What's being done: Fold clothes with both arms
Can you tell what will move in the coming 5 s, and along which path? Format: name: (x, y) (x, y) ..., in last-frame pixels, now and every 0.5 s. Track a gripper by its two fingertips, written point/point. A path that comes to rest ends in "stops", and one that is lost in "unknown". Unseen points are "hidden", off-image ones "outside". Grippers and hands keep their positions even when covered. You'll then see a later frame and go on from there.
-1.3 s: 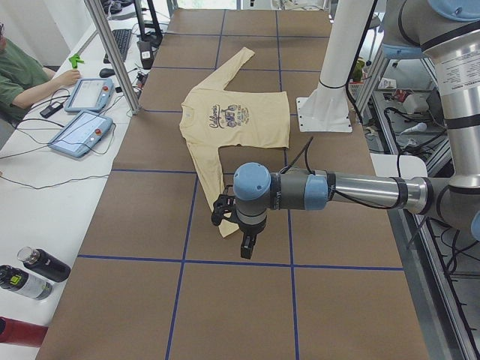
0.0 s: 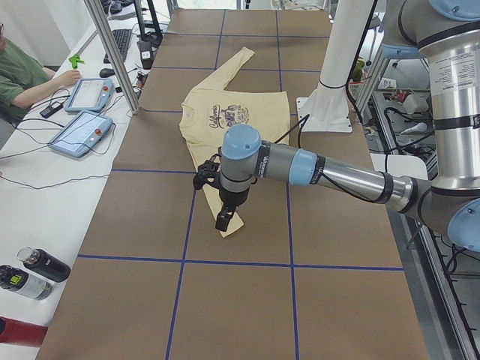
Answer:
robot's left gripper: (221, 228)/(234, 205) (208, 215)/(223, 194) stops
robot's right gripper: (247, 8)/(247, 1) (246, 26)/(246, 20) (245, 40)/(245, 35) (242, 44)/(243, 42) (242, 46)/(243, 44) stops

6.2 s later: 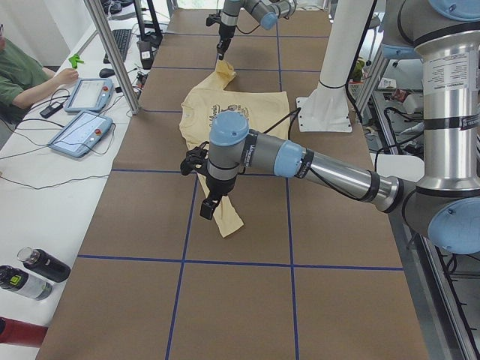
robot's left gripper: (209, 217)/(223, 196) (208, 217)/(223, 196) (208, 217)/(223, 196) (202, 210)/(218, 189) (195, 191)/(213, 173) (210, 191)/(227, 175) (217, 206)/(232, 191) (223, 221)/(237, 205) (232, 228)/(246, 213) (237, 229)/(248, 217) (237, 229)/(247, 219)
robot's right gripper: (220, 59)/(220, 59) (202, 76)/(203, 76) (196, 103)/(198, 102) (187, 103)/(199, 96) (194, 84)/(205, 76) (212, 58)/(217, 50) (222, 35)/(224, 27) (233, 21)/(233, 14) (238, 17)/(237, 11) stops

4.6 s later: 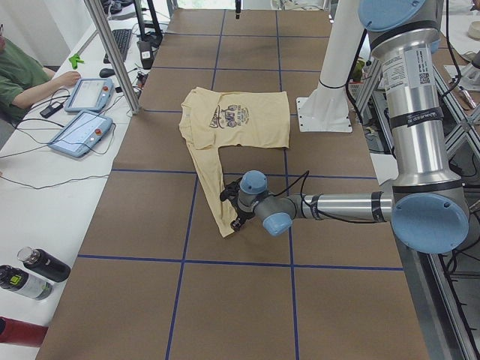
yellow long-sleeved printed shirt: (229, 130) (229, 130) (229, 130) (229, 130) (229, 130) (229, 129) (229, 129) (230, 126) (231, 123) (232, 120) (233, 119)
robot's left gripper: (237, 229)/(247, 219) (237, 229)/(246, 219) (237, 228)/(244, 221) (236, 229)/(243, 221) (237, 229)/(243, 223) (240, 224)/(240, 224) (240, 206)/(240, 205) (228, 159)/(228, 159) (219, 105)/(219, 105) (221, 76)/(221, 76) (229, 73)/(229, 70)

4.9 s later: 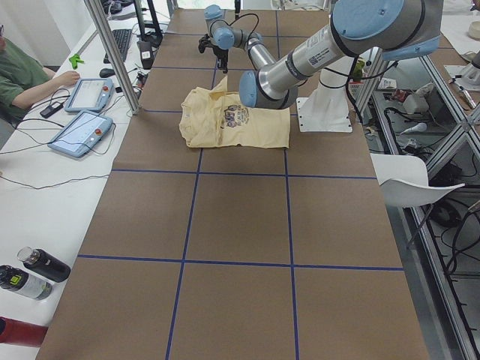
robot's left gripper: (226, 74)/(226, 73) (231, 71)/(232, 62) (234, 83)/(237, 70) (252, 106)/(257, 92) (272, 122)/(275, 107) (277, 134)/(280, 120) (279, 145)/(281, 131) (281, 150)/(284, 137) (284, 149)/(287, 138) (285, 146)/(286, 139) (285, 144)/(286, 141)
robot's right gripper: (237, 17)/(237, 11) (235, 17)/(236, 11) (232, 24)/(234, 19) (243, 41)/(246, 37) (259, 58)/(263, 53) (267, 68)/(271, 62) (270, 74)/(273, 67) (271, 76)/(275, 69) stops

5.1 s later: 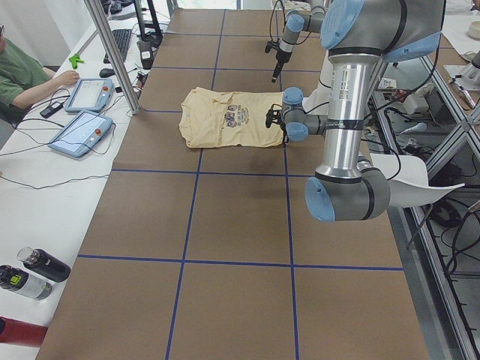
yellow long-sleeved printed shirt: (234, 119) (234, 119) (234, 119) (234, 119) (236, 119) (244, 116) (253, 113) (251, 115) (248, 119) (245, 122) (244, 123)
robot's left gripper: (285, 143)/(286, 141) (286, 141)/(286, 141) (286, 141)/(286, 141) (286, 140)/(286, 140) (286, 140)/(286, 140) (291, 130)/(291, 130) (310, 101)/(310, 101) (303, 99)/(303, 99) (279, 107)/(279, 107) (259, 111)/(259, 111) (239, 127)/(239, 127)
robot's right gripper: (273, 81)/(276, 73) (279, 87)/(282, 80) (283, 90)/(285, 87) (284, 93)/(285, 90) (284, 93)/(285, 91) (281, 84)/(281, 84) (288, 57)/(288, 57) (283, 55)/(283, 55) (258, 64)/(258, 64) (243, 67)/(244, 67) (232, 76)/(232, 76)

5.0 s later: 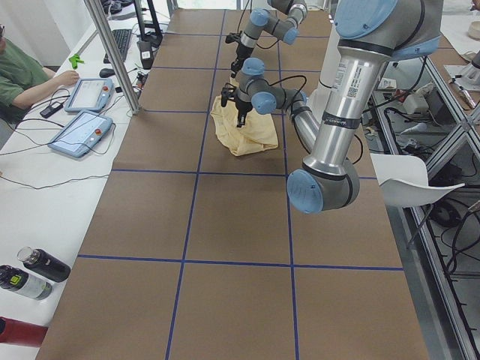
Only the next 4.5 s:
robot's left gripper: (239, 127)/(239, 126) (230, 139)/(230, 139) (227, 142)/(227, 140) (229, 140)/(233, 128) (250, 144)/(256, 129) (270, 147)/(274, 134) (275, 148)/(278, 138) stops
robot's right gripper: (232, 76)/(232, 76) (225, 82)/(225, 82) (222, 83)/(222, 83) (217, 82)/(222, 78) stops

